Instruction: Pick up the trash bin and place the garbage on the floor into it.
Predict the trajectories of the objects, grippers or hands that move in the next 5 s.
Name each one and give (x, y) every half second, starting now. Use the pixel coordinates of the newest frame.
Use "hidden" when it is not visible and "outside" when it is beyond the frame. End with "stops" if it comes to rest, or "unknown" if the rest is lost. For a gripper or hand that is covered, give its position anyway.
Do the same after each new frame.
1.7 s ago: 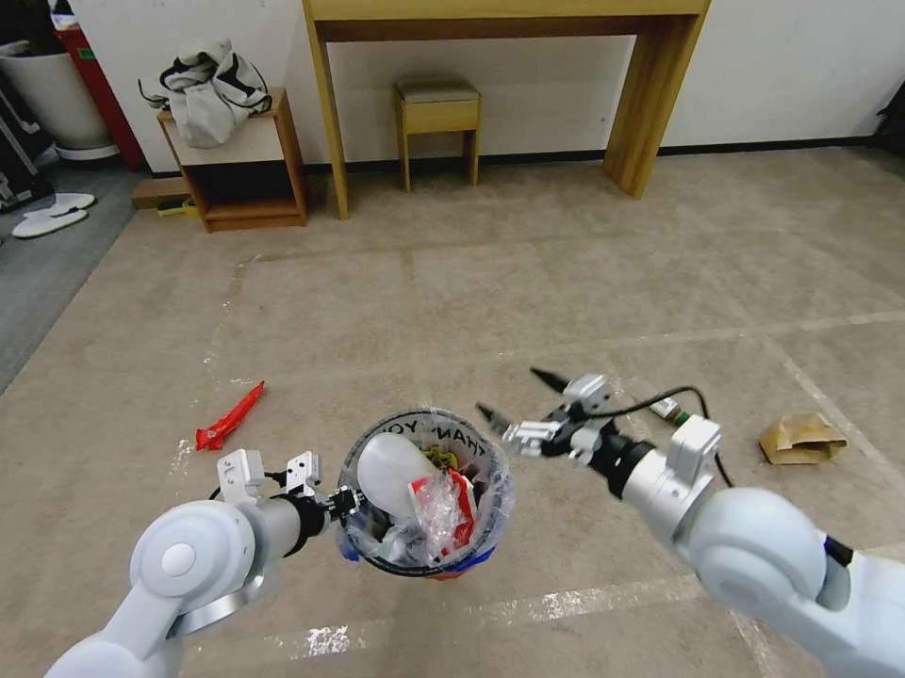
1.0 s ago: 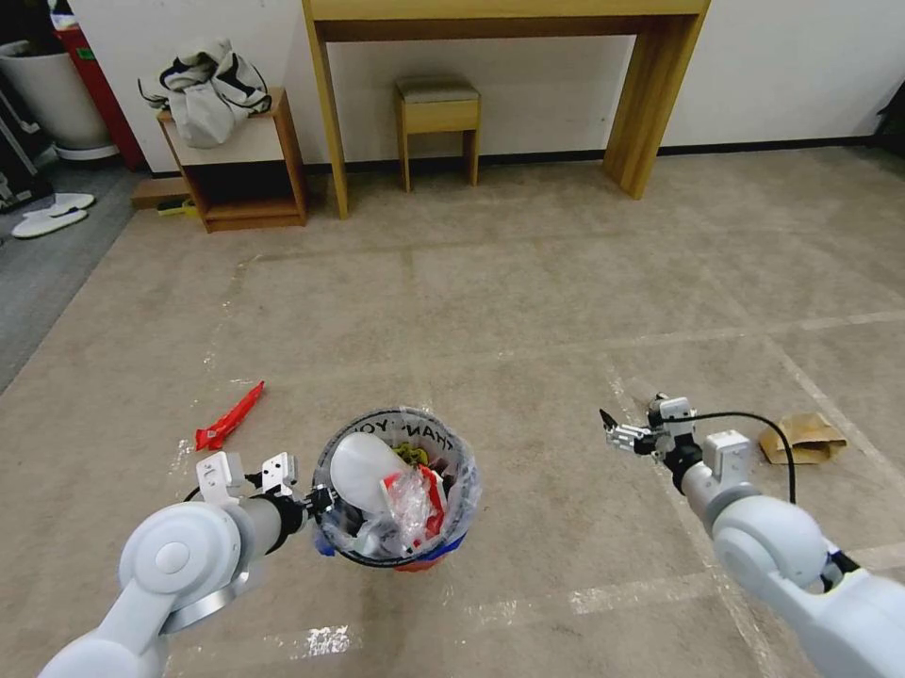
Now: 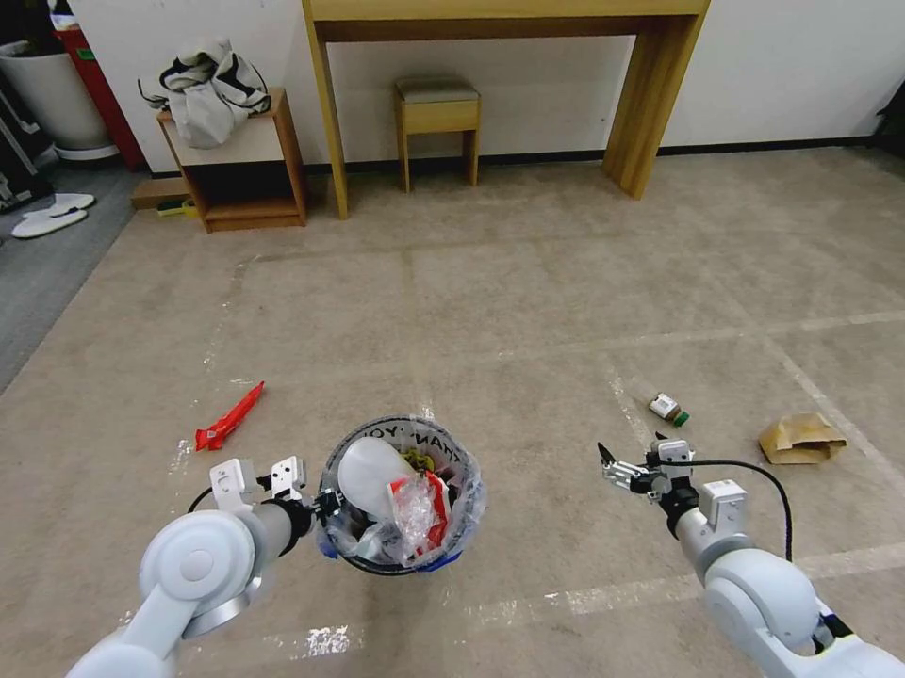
red trash bin with plastic liner: (402, 496) (397, 488) (397, 485) (398, 485) (392, 477) (392, 475) (385, 482) (385, 484) (385, 479) stops
red snack wrapper: (231, 420) (231, 420) (231, 420) (231, 420) (231, 420) (231, 420) (231, 420) (233, 418) (277, 398) (368, 376) (454, 367)
robot's left gripper: (340, 498) (334, 493) (337, 492) (337, 489) (330, 480) (330, 481) (323, 487) (323, 489) (322, 484) stops
robot's right gripper: (634, 446) (630, 453) (626, 458) (624, 459) (610, 464) (611, 461) (621, 462) (612, 460) stops

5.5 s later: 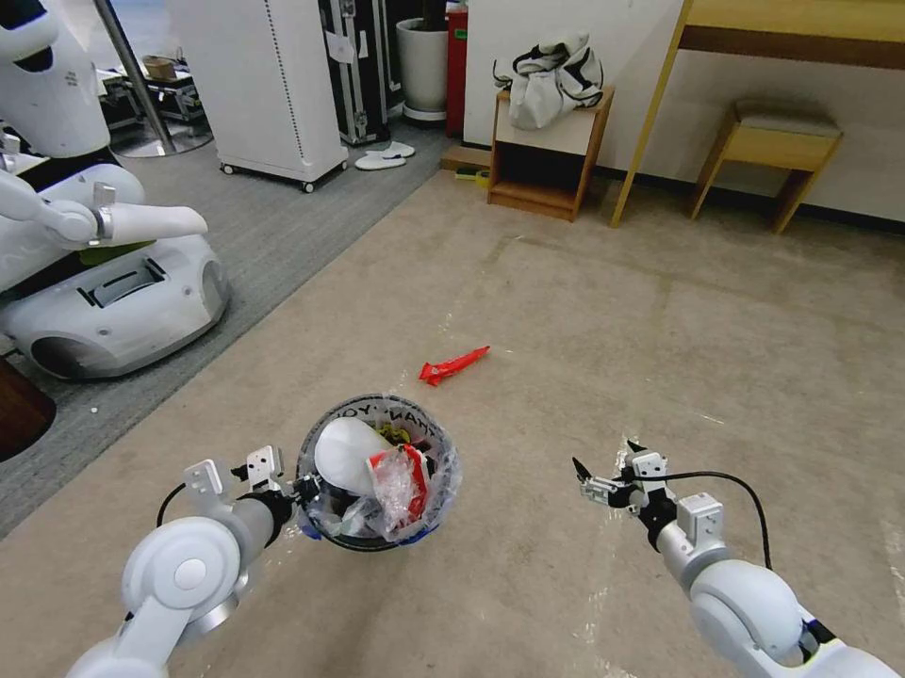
red trash bin with plastic liner: (379, 473) (379, 476) (377, 475) (378, 476) (378, 477) (377, 478) (376, 479) (368, 478) (357, 477) (349, 474) (344, 470)
red snack wrapper: (454, 367) (454, 367) (460, 366) (465, 366) (469, 375) (473, 390) (477, 405) (480, 421) (482, 437) (483, 451) (483, 463)
robot's left gripper: (318, 479) (319, 483) (316, 482) (316, 481) (314, 480) (314, 478) (314, 483) (312, 482) (306, 483) (288, 480) (286, 478)
robot's right gripper: (608, 456) (602, 449) (594, 455) (594, 454) (596, 451) (587, 449) (581, 445) (580, 448) (580, 440) (554, 441) (562, 438)

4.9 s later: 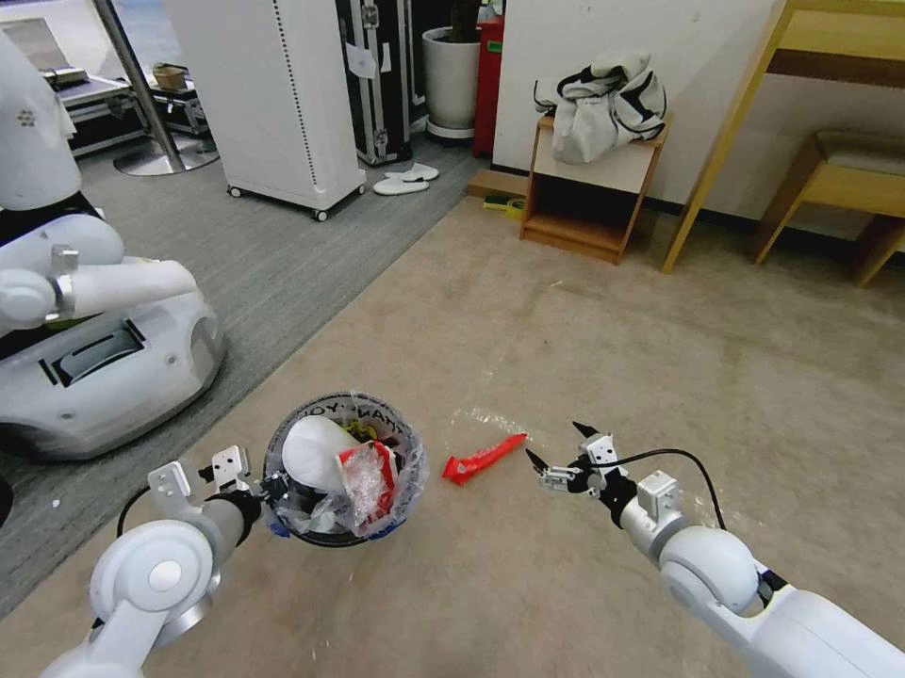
red trash bin with plastic liner: (345, 470) (338, 466) (332, 462) (331, 459) (331, 460) (331, 461) (334, 460) (338, 457) (343, 455) (344, 459) (335, 452)
red snack wrapper: (482, 460) (485, 472) (486, 482) (486, 482) (486, 486) stops
robot's left gripper: (285, 477) (284, 474) (277, 468) (274, 469) (277, 473) (274, 474) (268, 468) (280, 461) (286, 462) (287, 467) (277, 460)
robot's right gripper: (559, 441) (574, 421) (595, 396) (570, 404) (561, 413) (555, 412) (547, 414) (560, 427) (529, 434) (512, 427) (521, 460)

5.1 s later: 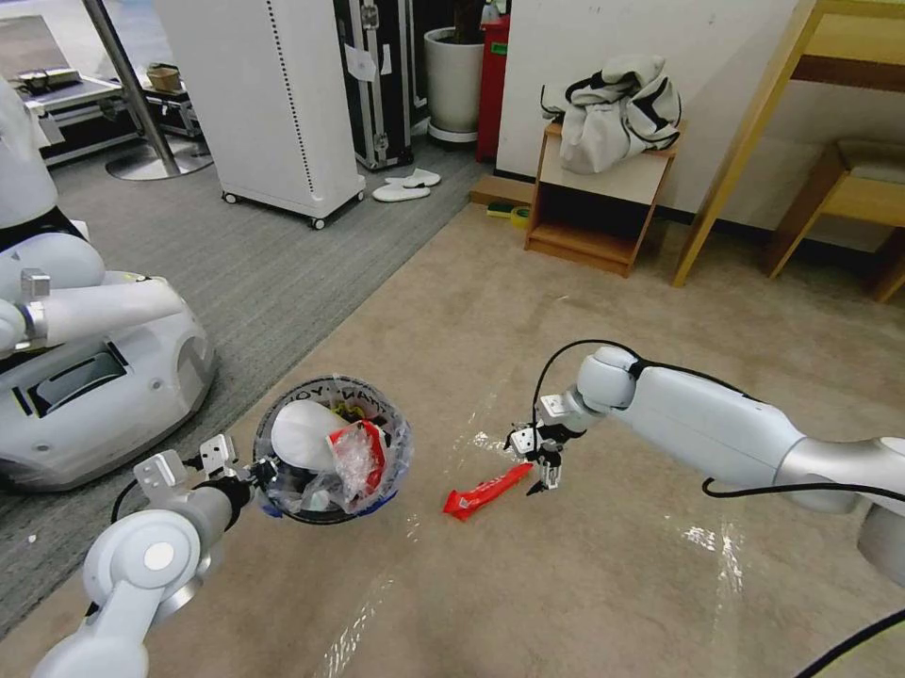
red trash bin with plastic liner: (334, 451) (330, 448) (324, 452) (323, 451) (326, 455) (332, 461) (338, 468) (343, 471) (346, 473) (365, 475) (384, 485)
red snack wrapper: (486, 492) (486, 492) (486, 492) (486, 492) (486, 492) (486, 492) (486, 492) (487, 489) (489, 484) (501, 440) (520, 381)
robot's left gripper: (276, 460) (274, 460) (268, 465) (264, 461) (266, 468) (275, 474) (283, 479) (287, 484) (290, 483) (301, 479) (332, 486)
robot's right gripper: (523, 466) (504, 462) (469, 458) (469, 465) (465, 486) (472, 491) (480, 496) (488, 499) (490, 494) (489, 451) (525, 387)

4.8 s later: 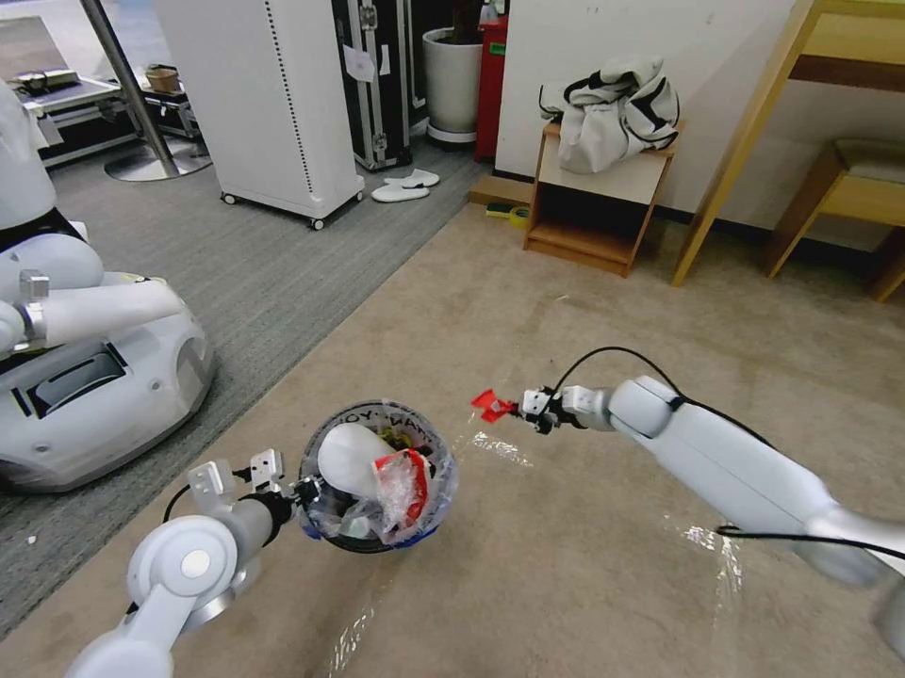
red trash bin with plastic liner: (379, 476) (392, 499) (400, 502) (400, 501) (416, 508) (433, 516) (448, 524) (464, 531) (457, 523) stops
red snack wrapper: (509, 408) (537, 340) (557, 293) (524, 295) (469, 364) (458, 413) (458, 454) (458, 496) (460, 488) (453, 486) (441, 494)
robot's left gripper: (321, 481) (332, 499) (345, 505) (340, 500) (352, 504) (391, 525) (406, 531) (402, 524) (391, 506) stops
robot's right gripper: (512, 409) (538, 342) (561, 291) (528, 294) (462, 378) (445, 429) (445, 452) (455, 483) (459, 483) stops

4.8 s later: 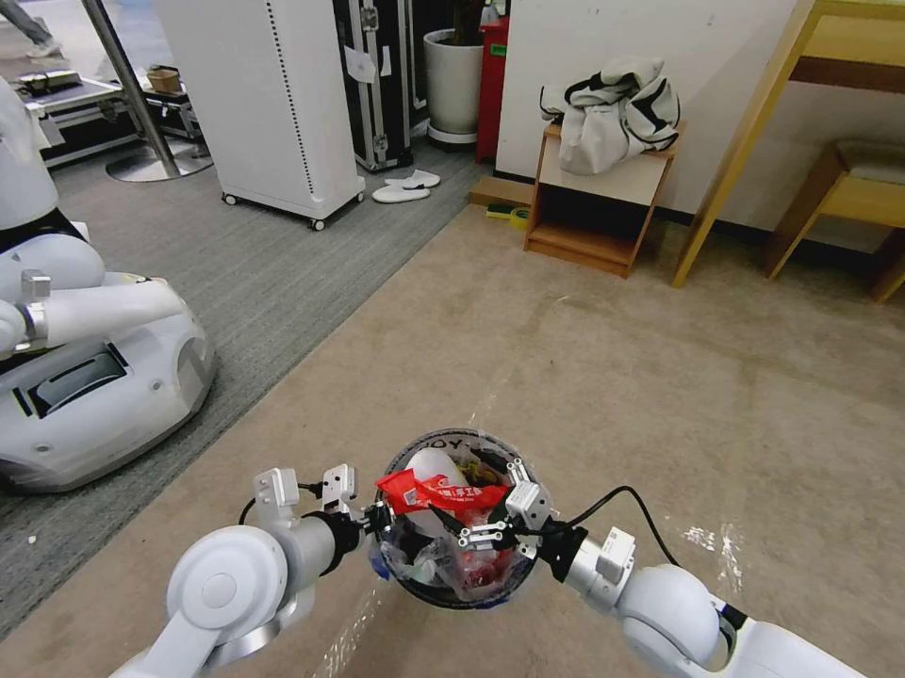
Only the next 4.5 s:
red trash bin with plastic liner: (458, 518) (458, 517) (456, 499) (458, 479) (457, 455) (449, 457) (440, 465) (439, 469) (439, 473) (440, 477)
red snack wrapper: (441, 494) (441, 493) (439, 478) (435, 460) (430, 430) (424, 429) (420, 435) (420, 441) (423, 446) (425, 451)
robot's left gripper: (397, 508) (395, 507) (394, 500) (392, 483) (393, 459) (384, 454) (385, 461) (384, 478) (387, 488) (385, 492)
robot's right gripper: (465, 484) (466, 486) (471, 462) (489, 396) (535, 327) (552, 328) (565, 337) (575, 360) (570, 366) (567, 371)

